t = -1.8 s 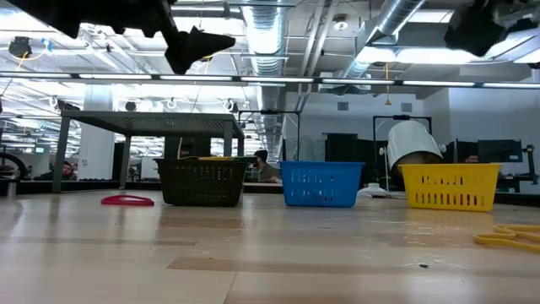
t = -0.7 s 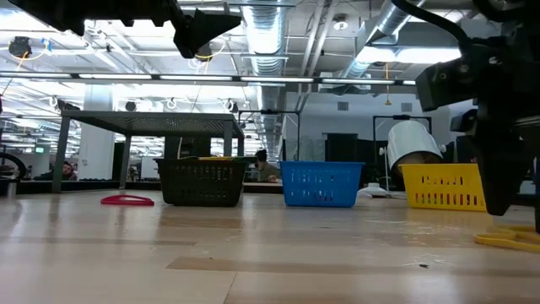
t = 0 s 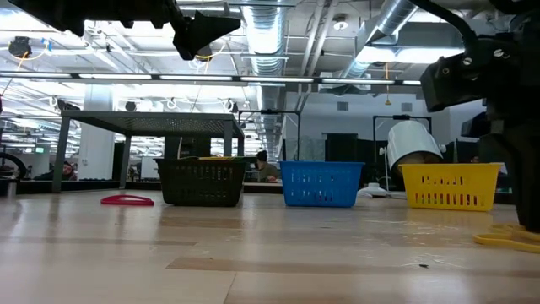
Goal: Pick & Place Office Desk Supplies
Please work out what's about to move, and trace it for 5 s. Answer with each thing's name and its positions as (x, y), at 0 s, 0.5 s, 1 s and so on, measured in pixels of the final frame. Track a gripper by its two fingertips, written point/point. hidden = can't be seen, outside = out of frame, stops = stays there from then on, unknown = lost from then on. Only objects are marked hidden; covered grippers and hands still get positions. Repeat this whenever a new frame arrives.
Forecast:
yellow rubber band: (515, 238) (488, 152) (410, 95) (351, 95) (325, 140) (316, 153) (317, 157) (318, 170) (319, 186) (319, 195) (319, 195)
robot's left gripper: (241, 22)/outside (241, 22)/outside (241, 24)/outside (241, 39)/outside (241, 46)/(236, 0) (241, 47)/(236, 1) (240, 49)/(235, 4) (239, 56)/(234, 13) (237, 64)/(232, 24) stops
robot's right gripper: (528, 241)/(526, 240) (482, 132)/(482, 132) (398, 55)/(398, 55) (342, 74)/(342, 74) (318, 121)/(318, 121) (311, 132)/(311, 132) (321, 140)/(327, 148) (316, 132)/(324, 144) (387, 74)/(388, 96) (505, 42)/(492, 70) outside

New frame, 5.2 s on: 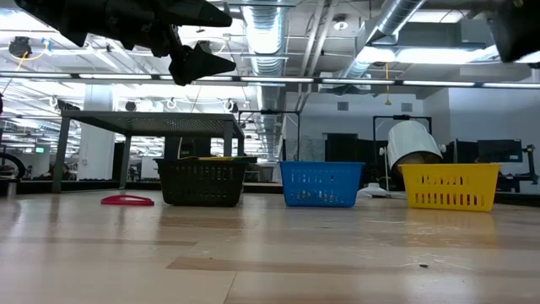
teal rubber band: hidden hidden hidden hidden (506, 33) (381, 60) (340, 101) (330, 128) (320, 150) (315, 168) (317, 178)
robot's left gripper: (236, 66)/(232, 24) (237, 63)/(233, 20) (237, 63)/(233, 20) (237, 63)/(233, 20) (237, 63)/(233, 20) (240, 53)/(235, 9) (238, 61)/(233, 20) (235, 72)/(232, 35) (234, 75)/(232, 38) (233, 79)/(235, 42) (228, 86)/(224, 38)
robot's right gripper: outside outside outside outside (528, 63)/(528, 63) (373, 64)/(373, 64) (332, 96)/(332, 96) (310, 148)/(310, 148) (305, 159)/(305, 159) (315, 160)/(321, 167) (334, 88)/(338, 104)

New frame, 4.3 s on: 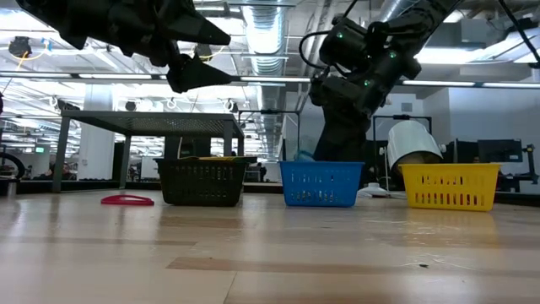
teal rubber band: (314, 164) (316, 174) (318, 184) (321, 193) stops
red rubber band: (127, 200) (127, 200) (127, 200) (127, 200) (127, 200) (127, 200) (125, 199) (114, 191) (165, 97) (256, 61) (305, 88)
robot's left gripper: (233, 79)/(230, 43) (232, 80)/(232, 35) (200, 120)/(204, 80) (145, 113)/(138, 100) (131, 163)/(113, 167) (137, 194)/(115, 204) (123, 207)/(108, 212) (104, 201)/(104, 201) (148, 98)/(148, 98) (260, 30)/(260, 30) (311, 84)/(311, 84)
robot's right gripper: (315, 160)/(317, 163) (318, 127)/(325, 140) (378, 36)/(379, 54) (423, 16)/(420, 30) outside/(440, 7) outside outside outside outside outside outside/(461, 8)

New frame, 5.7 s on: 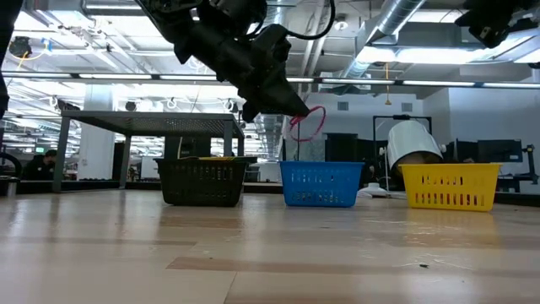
red rubber band: (307, 123) (306, 140) (313, 148) (313, 153) (312, 168) (317, 193) stops
robot's left gripper: (307, 114)/(307, 114) (309, 129)/(309, 129) (318, 140)/(319, 139) (311, 148)/(324, 133) (297, 150)/(312, 133) (311, 134)/(319, 125) (248, 20)/outside outside outside outside outside
robot's right gripper: (463, 11)/(457, 25) (463, 11)/(457, 25) (463, 10)/(456, 25) (464, 11)/(457, 25) (464, 11)/(457, 26) (464, 11)/(457, 25) (464, 11)/(457, 25) (458, 13)/(453, 27) (453, 5)/(449, 20) stops

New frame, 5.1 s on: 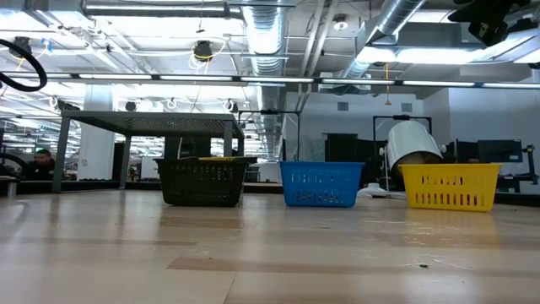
long red rubber band: hidden hidden (44, 89) (124, 97) (208, 66) (264, 61) (294, 84) (310, 110) (307, 136) (311, 143) (312, 149)
robot's left gripper: outside outside (0, 60)/(0, 60) (149, 55)/(149, 55) outside outside (310, 53)/(310, 53) (315, 76)/(315, 76) (316, 118)/(316, 118) (322, 125)/(322, 125) (323, 123)/(331, 110)
robot's right gripper: (454, 5)/(449, 20) (455, 5)/(449, 20) (452, 9)/(448, 23) (415, 58)/(414, 68) (388, 42)/(389, 52) (380, 55)/(381, 63) (376, 74)/(377, 80) (379, 81)/(381, 86) stops

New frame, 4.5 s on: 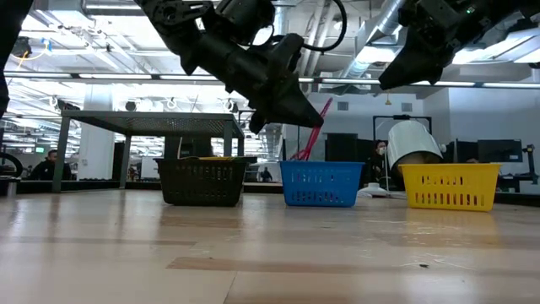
long red rubber band: (310, 143) (312, 148) (313, 153) (317, 171) (324, 194) stops
robot's left gripper: (322, 125)/(322, 125) (323, 123)/(331, 111) (310, 138)/(324, 120) (307, 135)/(309, 137) (314, 97)/(319, 86) (182, 37)/(165, 8) outside outside outside outside outside
robot's right gripper: (379, 82)/(381, 88) (380, 83)/(381, 88) (380, 83)/(382, 88) (381, 84)/(383, 90) (382, 85)/(384, 91) (386, 90)/(388, 96) (390, 84)/(390, 90) (395, 76)/(394, 84) (401, 72)/(399, 80) stops

